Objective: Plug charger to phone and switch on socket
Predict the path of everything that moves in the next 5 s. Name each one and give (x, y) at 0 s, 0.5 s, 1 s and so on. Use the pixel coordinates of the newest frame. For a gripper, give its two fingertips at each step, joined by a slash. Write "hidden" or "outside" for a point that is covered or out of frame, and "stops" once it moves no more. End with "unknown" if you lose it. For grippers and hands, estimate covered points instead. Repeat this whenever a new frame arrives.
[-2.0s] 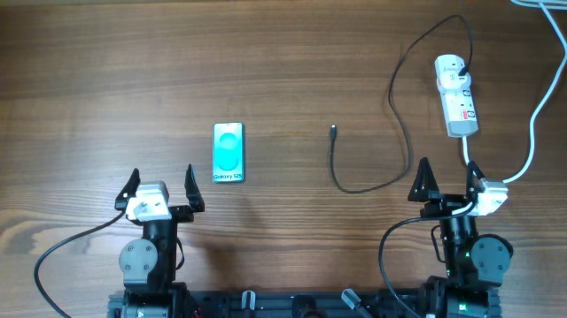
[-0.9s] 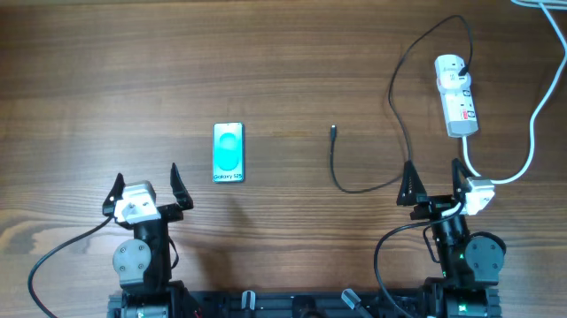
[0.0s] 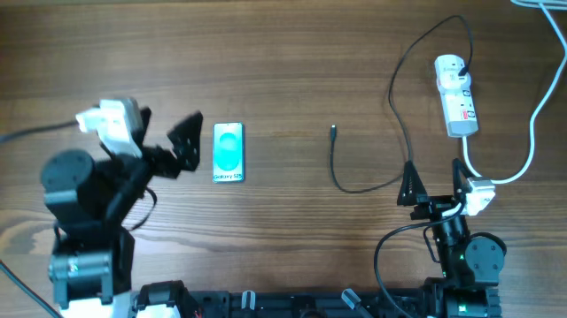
blue-screen Galaxy phone: (229, 153) (229, 153) (229, 153) (229, 153) (225, 153) (227, 157) (221, 144) (235, 163) (249, 181) (258, 188) (262, 162)
robot's left gripper: (153, 113)/(200, 119) (196, 131)/(242, 133) (213, 154)/(253, 153) (211, 152)/(250, 150) (212, 153)/(240, 150) (216, 157)/(239, 155) (209, 143)/(235, 140) (227, 171)/(253, 162) (245, 196)/(269, 182) (246, 195)/(270, 180) (253, 163)/(276, 151)
robot's right gripper: (408, 162)/(452, 159) (408, 162)/(452, 159) (408, 162)/(452, 159) (408, 162)/(452, 159) (408, 162)/(452, 159) (408, 162)/(452, 159) (408, 162)/(452, 159) (408, 162)/(452, 159) (408, 162)/(452, 159) (358, 213)/(356, 214) (357, 180)/(383, 180)

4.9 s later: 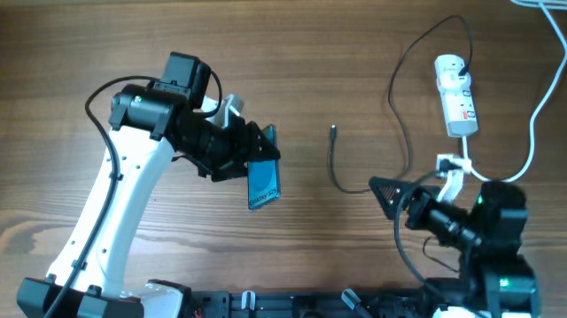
blue-screen Galaxy phone: (263, 168) (259, 138) (258, 128) (257, 129) (254, 130) (247, 138) (244, 147) (245, 145) (245, 141) (243, 145) (228, 168)
robot's left gripper: (253, 171)/(275, 158) (246, 137)/(266, 117) (246, 137)/(265, 116) (244, 138)/(263, 118) (240, 140)/(262, 116) (209, 155)/(246, 124) (188, 189)/(211, 154) (225, 150)/(232, 128) (239, 135)/(241, 130) (240, 135)/(240, 133) (212, 162)/(213, 161)
robot's right gripper: (371, 182)/(395, 186) (269, 180)/(301, 169) (252, 144)/(265, 141) (255, 140)/(258, 140) (254, 141)/(254, 141) (261, 147)/(261, 148) (254, 155)/(254, 156) (257, 151)/(257, 152) (253, 148)/(253, 149) (256, 144)/(255, 149) (267, 159)/(280, 169)

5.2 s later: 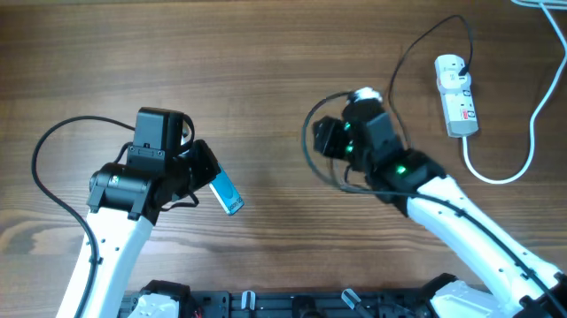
blue-screen Galaxy phone: (219, 183) (221, 181) (230, 155) (239, 129) (247, 102) stops
black charger cable: (399, 117) (399, 117) (389, 121) (379, 125) (369, 129) (361, 125) stops
robot's left gripper: (212, 165)/(213, 164) (215, 165)/(216, 164) (243, 135)/(245, 134) (245, 122)/(246, 122) (252, 88)/(253, 88) stops
robot's right gripper: (313, 127)/(337, 133) (325, 132)/(343, 134) (331, 135)/(336, 136) (326, 164)/(327, 164) (281, 187)/(281, 187) (262, 170)/(262, 170) (259, 166)/(259, 166) (268, 168)/(268, 167) stops

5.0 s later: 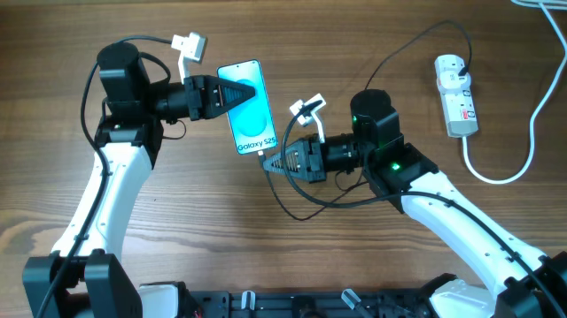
blue-screen Galaxy phone: (247, 107) (243, 99) (237, 87) (239, 87) (245, 89) stops
robot's left gripper: (254, 92)/(254, 92) (253, 87)/(253, 87) (242, 71)/(242, 71) (243, 72)/(243, 72) (252, 75)/(252, 75) stops
robot's right gripper: (265, 165)/(265, 165) (261, 163)/(261, 163) (268, 162)/(268, 162) (265, 150)/(265, 150) stops

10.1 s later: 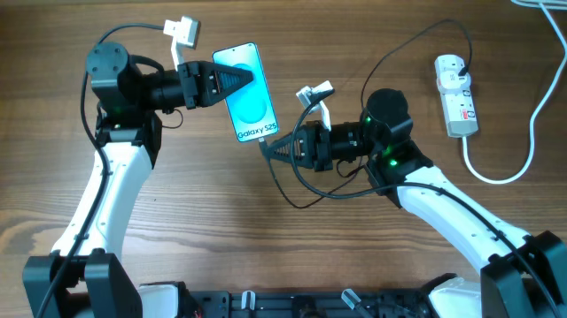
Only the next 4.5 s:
blue-screen Galaxy phone: (245, 92) (245, 92) (252, 95) (243, 88) (248, 94) (252, 100) (252, 115) (249, 136) (277, 153) (290, 160)
black charger cable: (361, 116) (361, 116) (362, 117) (360, 112) (361, 116) (362, 120) (362, 128) (362, 137) (369, 143) (373, 145)
robot's left gripper: (252, 77)/(252, 77) (253, 78)/(253, 78) (259, 82)/(259, 82) (249, 74)/(249, 74) (256, 78)/(256, 78) (262, 88)/(262, 88) (272, 101)/(272, 102) (253, 121)/(254, 120) (284, 145)/(284, 145) (291, 153)/(292, 152)
robot's right gripper: (266, 152)/(266, 152) (266, 152)/(266, 152) (269, 151)/(269, 151) (273, 148)/(273, 144) (259, 155)/(259, 155) (260, 163)/(260, 163) (263, 154)/(263, 152) (292, 137)/(304, 138) (321, 184)/(353, 195) (340, 221)/(375, 238)

